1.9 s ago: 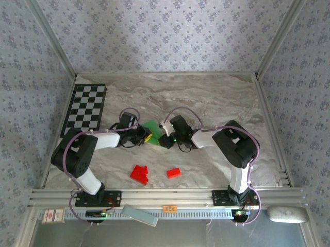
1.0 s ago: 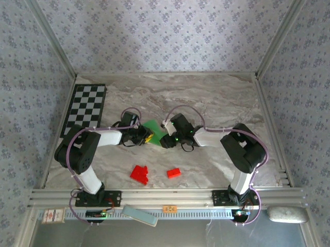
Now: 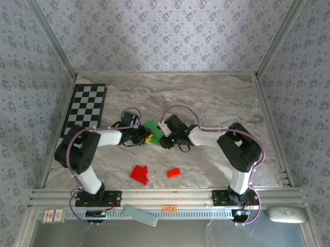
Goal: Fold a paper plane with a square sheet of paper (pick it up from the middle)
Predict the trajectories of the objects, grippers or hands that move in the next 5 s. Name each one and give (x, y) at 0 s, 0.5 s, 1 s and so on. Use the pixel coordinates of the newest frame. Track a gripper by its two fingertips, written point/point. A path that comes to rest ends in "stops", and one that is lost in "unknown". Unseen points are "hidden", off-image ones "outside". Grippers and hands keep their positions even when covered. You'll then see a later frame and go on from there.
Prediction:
robot's left gripper: (151, 138)/(152, 135) (151, 138)/(152, 135) (149, 135)/(151, 132) (149, 138)/(151, 135) (151, 137)/(152, 134) (152, 134)/(154, 131) (152, 135)/(155, 132) (152, 135)/(156, 131) (152, 137)/(157, 131) (151, 137)/(157, 132) (152, 131)/(157, 126)

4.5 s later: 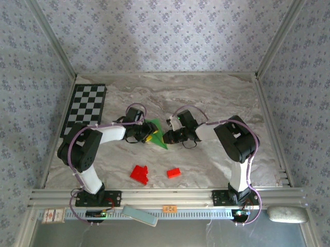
robot's left gripper: (151, 137)/(157, 132) (152, 130)/(157, 125) (157, 128)/(158, 127) (158, 129)/(159, 128) (160, 131)/(160, 130) (160, 132)/(161, 131) (161, 131)/(161, 130) (157, 130)/(158, 129) (159, 131)/(160, 130) stops

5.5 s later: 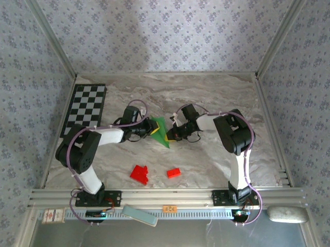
robot's left gripper: (158, 128)/(159, 127) (154, 136)/(155, 135) (153, 137)/(154, 136) (153, 136)/(155, 135) (163, 127)/(165, 125) (164, 129)/(165, 128) stops
robot's right gripper: (166, 140)/(167, 140) (167, 141)/(167, 141) (167, 141)/(168, 141) (168, 141)/(169, 141) (168, 141)/(169, 141) (168, 140)/(169, 141) (168, 140)/(169, 141) (168, 140)/(170, 141) (173, 139)/(176, 139) (169, 137)/(172, 137) (166, 138)/(169, 138)

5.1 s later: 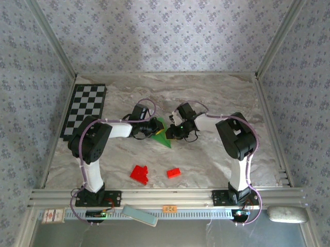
robot's right gripper: (166, 138)/(168, 138) (165, 137)/(165, 137) (165, 137)/(165, 137) (166, 140)/(166, 140) (167, 142)/(167, 142) (167, 142)/(167, 142) (166, 141)/(167, 142) (167, 141)/(170, 142) (169, 144)/(171, 144) stops

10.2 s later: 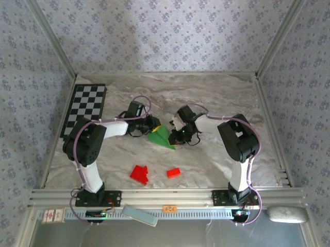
robot's left gripper: (160, 127)/(161, 125) (160, 128)/(161, 127) (159, 131)/(160, 130) (159, 131)/(159, 130) (159, 131)/(159, 130) (159, 131)/(159, 131) (159, 131)/(159, 131) (159, 131)/(160, 130) (164, 130)/(165, 129) (164, 136)/(164, 135) (158, 132)/(159, 131)
robot's right gripper: (170, 144)/(171, 144) (170, 144)/(171, 144) (170, 145)/(171, 145) (170, 145)/(171, 145) (172, 146)/(174, 146) (176, 149)/(178, 149) (170, 140)/(171, 140) (170, 143)/(171, 143) stops

